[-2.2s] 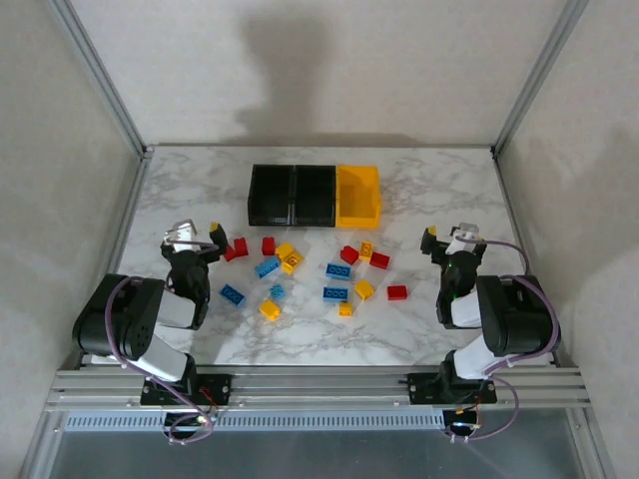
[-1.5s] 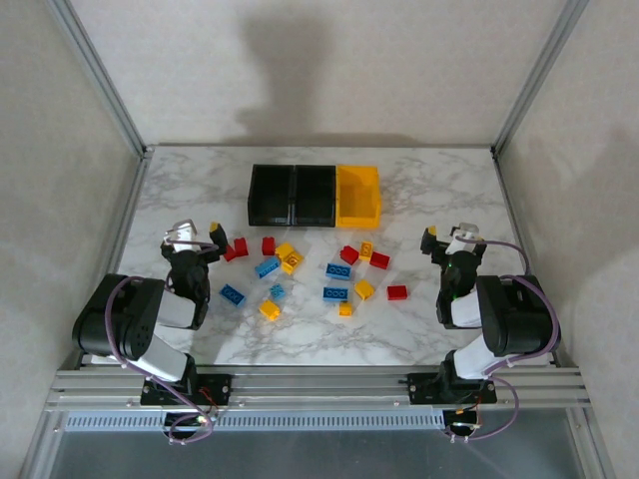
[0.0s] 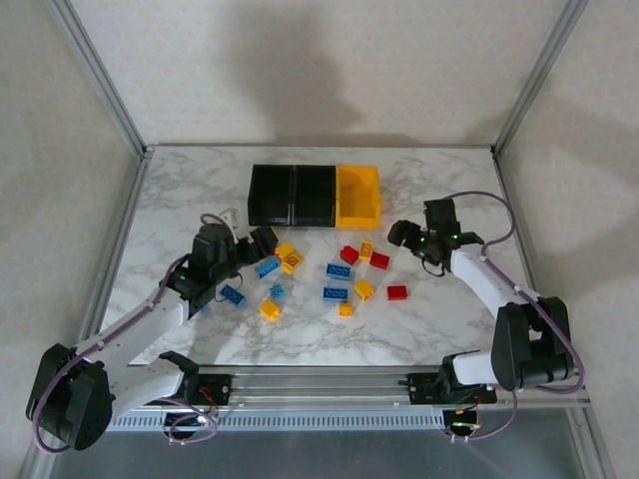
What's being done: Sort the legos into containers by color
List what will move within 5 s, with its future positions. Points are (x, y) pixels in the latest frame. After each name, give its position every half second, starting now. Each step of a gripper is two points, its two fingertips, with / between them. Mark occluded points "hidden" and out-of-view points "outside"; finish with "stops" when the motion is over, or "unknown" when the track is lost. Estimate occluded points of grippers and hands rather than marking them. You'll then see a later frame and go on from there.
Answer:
robot's left gripper: (251, 243)/(272, 233) (276, 260)/(292, 255) (267, 260)/(286, 253) (266, 261)/(286, 253) (267, 263)/(287, 255) (269, 264)/(289, 256) (271, 261)/(291, 253) (270, 258)/(290, 250) stops
robot's right gripper: (395, 236)/(420, 249) (367, 260)/(391, 266) (359, 258)/(382, 263) (353, 267)/(375, 270) (350, 292)/(368, 292) (357, 290)/(368, 289) (352, 255)/(362, 255) (352, 202)/(362, 203) (351, 205)/(360, 206) (349, 205)/(362, 208) (348, 198)/(364, 201)

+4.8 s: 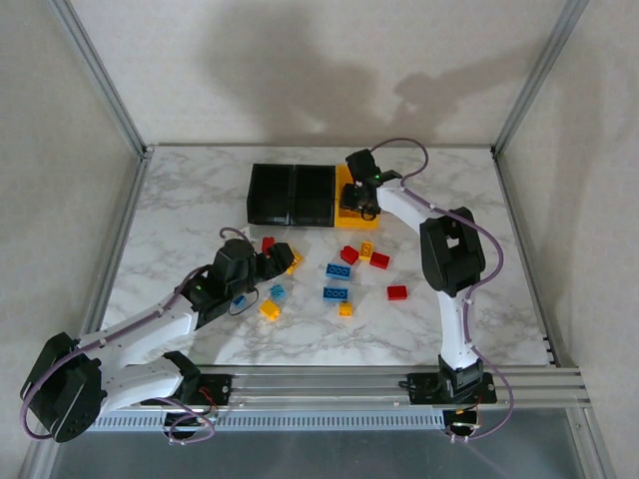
yellow square brick: (345, 309) (345, 309) (345, 309) hidden hidden hidden hidden hidden (345, 194) stops
robot's left gripper: (269, 258)/(289, 249) (269, 257)/(290, 248) (268, 263)/(289, 254) (266, 274)/(288, 265) (265, 276)/(286, 267) (268, 274)/(290, 265) (275, 258)/(296, 249) (275, 259)/(297, 250) (275, 261)/(296, 252) (266, 267)/(288, 257) (242, 270)/(266, 258)
robot's right gripper: (347, 203)/(363, 206) (356, 210)/(374, 213) (346, 276)/(367, 277) (334, 310)/(356, 310) (340, 310)/(351, 311) (341, 249)/(352, 250) (351, 200)/(361, 202) (349, 187)/(359, 190) (348, 187)/(360, 191) (348, 181)/(364, 186) (348, 218)/(367, 220)

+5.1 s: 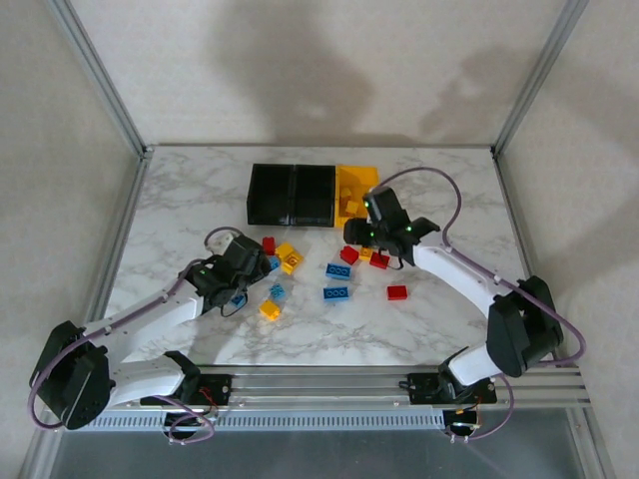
long blue brick: (233, 295) hidden hidden hidden hidden (309, 212) hidden hidden hidden (316, 202) (316, 202)
robot's left gripper: (236, 274)/(259, 261) (220, 297)/(240, 282) (229, 294)/(239, 287) (235, 273)/(244, 267) (271, 231)/(280, 226) (306, 202)/(314, 199) (313, 203)/(323, 200) (310, 202)/(327, 198) (282, 212)/(302, 207) (231, 241)/(252, 233) (231, 251)/(250, 245)
robot's right gripper: (350, 231)/(369, 233) (325, 265)/(343, 263) (322, 268)/(339, 265) (323, 266)/(340, 264) (335, 262)/(353, 261) (349, 264)/(367, 265) (352, 264)/(370, 266) (352, 264)/(370, 266) (351, 264)/(369, 266) (330, 268)/(348, 268) (329, 269)/(347, 269)

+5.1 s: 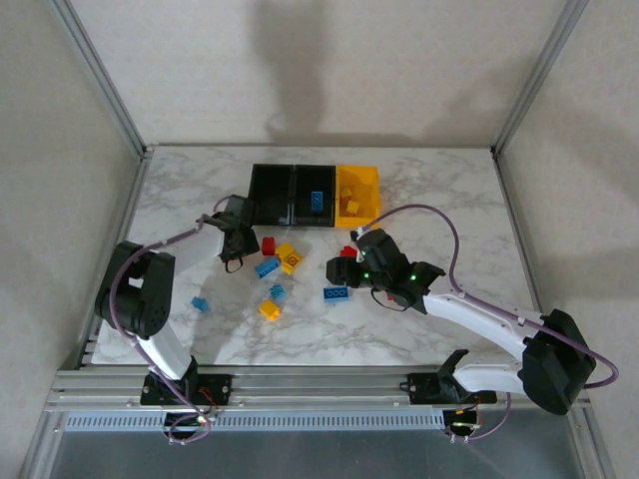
long blue brick: hidden hidden hidden (338, 271) (338, 271) (338, 271) (338, 271) (338, 271) (338, 271) (339, 271) (324, 225)
robot's left gripper: (233, 251)/(249, 245) (238, 249)/(247, 246) (239, 227)/(248, 224) (262, 197)/(271, 194) (268, 202)/(277, 199) (265, 203)/(280, 199) (262, 210)/(282, 203) (248, 252)/(270, 244) (247, 260)/(269, 251) (248, 261)/(269, 252) (247, 255)/(267, 244)
robot's right gripper: (329, 269)/(347, 269) (330, 269)/(347, 268) (330, 268)/(348, 268) (332, 266)/(350, 266) (333, 266)/(351, 266) (334, 267)/(353, 267) (334, 265)/(359, 266) (326, 266)/(356, 270) (325, 267)/(352, 271) (329, 267)/(349, 270) (309, 209)/(329, 212)

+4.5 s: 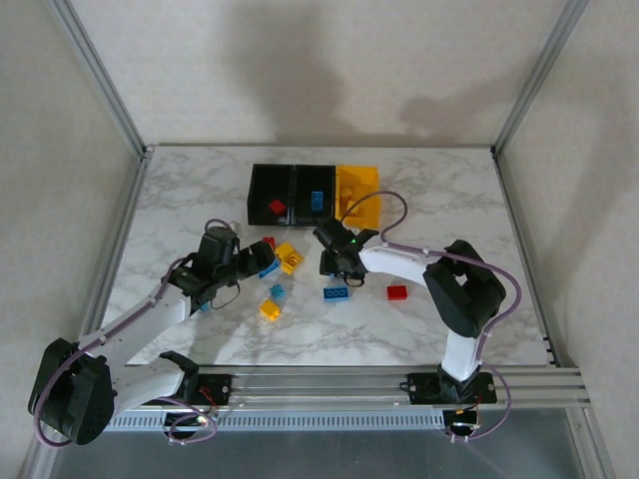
long blue brick: (339, 271) (324, 225) (314, 201) (310, 199) (310, 200) (317, 210) stops
robot's left gripper: (248, 262)/(269, 252) (247, 256)/(267, 244) (244, 260)/(263, 248) (244, 260)/(263, 248) (243, 260)/(263, 248) (243, 260)/(263, 248) (243, 262)/(263, 250) (255, 269)/(275, 259) (254, 261)/(276, 253) (256, 246)/(275, 242) (258, 243)/(276, 239)
robot's right gripper: (329, 267)/(349, 270) (309, 210)/(329, 213) (305, 188)/(323, 192) (302, 193)/(320, 197) (299, 191)/(321, 196) (299, 182)/(322, 188) (300, 194)/(324, 197) (332, 232)/(357, 235) (350, 257)/(373, 261) (342, 271)/(365, 274) (342, 272)/(364, 274)

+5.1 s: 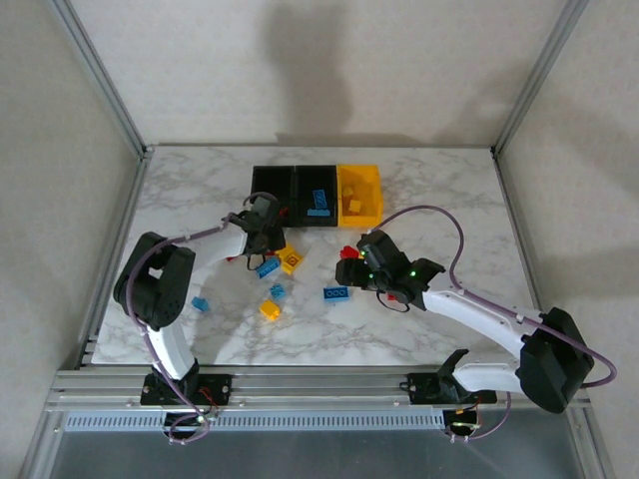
red brick: (269, 245) hidden hidden hidden hidden (271, 198) stops
robot's left gripper: (259, 244)/(277, 240) (262, 242)/(271, 241) (267, 201)/(276, 199) (271, 187)/(280, 185) (269, 188)/(278, 186) (265, 190)/(281, 187) (264, 196)/(285, 192) (223, 247)/(243, 238) (218, 259)/(238, 249) (223, 253)/(233, 248) (231, 240)/(241, 235)
robot's right gripper: (341, 272)/(364, 274) (340, 272)/(363, 274) (334, 274)/(357, 276) (334, 275)/(356, 277) (334, 275)/(356, 277) (336, 275)/(359, 277) (357, 260)/(382, 265) (343, 262)/(366, 265) (334, 266)/(357, 269) (333, 268)/(357, 270) (330, 265)/(353, 267)

